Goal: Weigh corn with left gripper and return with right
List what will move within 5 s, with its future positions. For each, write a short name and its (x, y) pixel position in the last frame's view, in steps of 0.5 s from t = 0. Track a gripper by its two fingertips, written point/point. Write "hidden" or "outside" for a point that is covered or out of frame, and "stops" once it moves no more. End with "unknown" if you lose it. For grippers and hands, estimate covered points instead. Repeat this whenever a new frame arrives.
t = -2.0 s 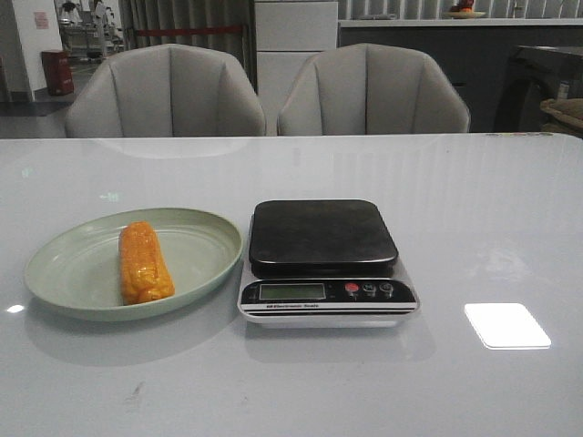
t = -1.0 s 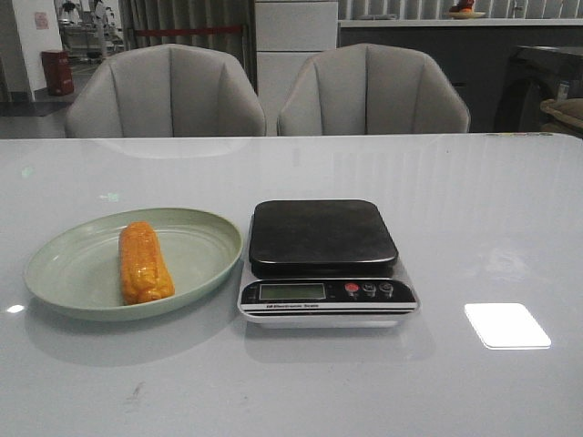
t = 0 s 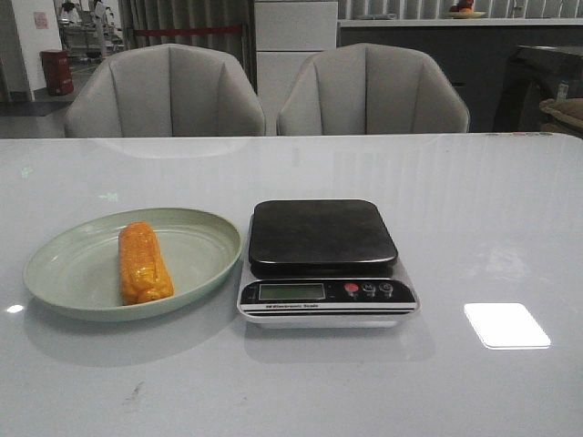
orange corn cob: (145, 263) (145, 263) (145, 263) (145, 263) (143, 263) (200, 203) (296, 215) (311, 219) stops
robot's left gripper: outside outside outside (57, 224)/(125, 219) (120, 285)/(180, 281) (208, 213)/(236, 210) (303, 222)/(333, 217) (307, 232)/(360, 221) (251, 138)/(303, 129) (4, 55)/(58, 41) outside

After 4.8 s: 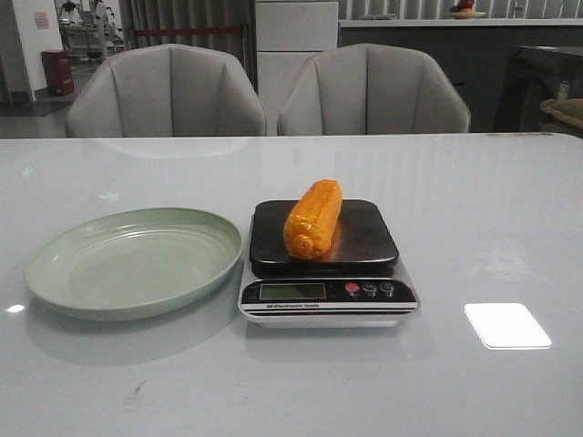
orange corn cob: (312, 219) (312, 219) (312, 219) (312, 219) (312, 219) (312, 219) (312, 219) (312, 219) (279, 207) (170, 231) (135, 247)
robot's right gripper: outside outside outside outside outside (415, 99)/(494, 115) (288, 142)/(360, 160) (281, 215)/(350, 224) (271, 234)/(318, 242) (123, 232)/(175, 243) (84, 268)/(156, 284)

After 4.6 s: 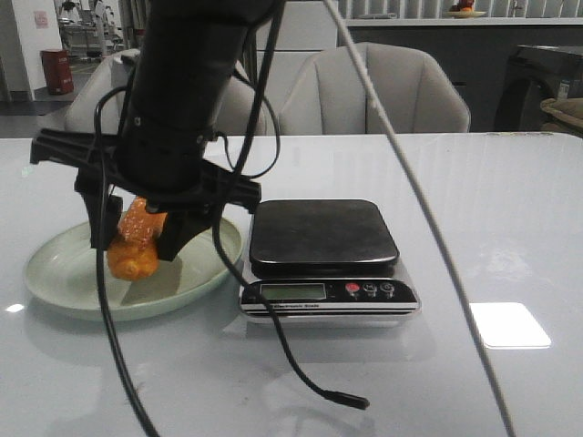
orange corn cob: (138, 239) (134, 249) (129, 259) stops
robot's right gripper: (107, 254)/(159, 265) (87, 248)/(159, 265) (215, 124)/(284, 132) (334, 94)/(405, 96) outside outside outside outside stops

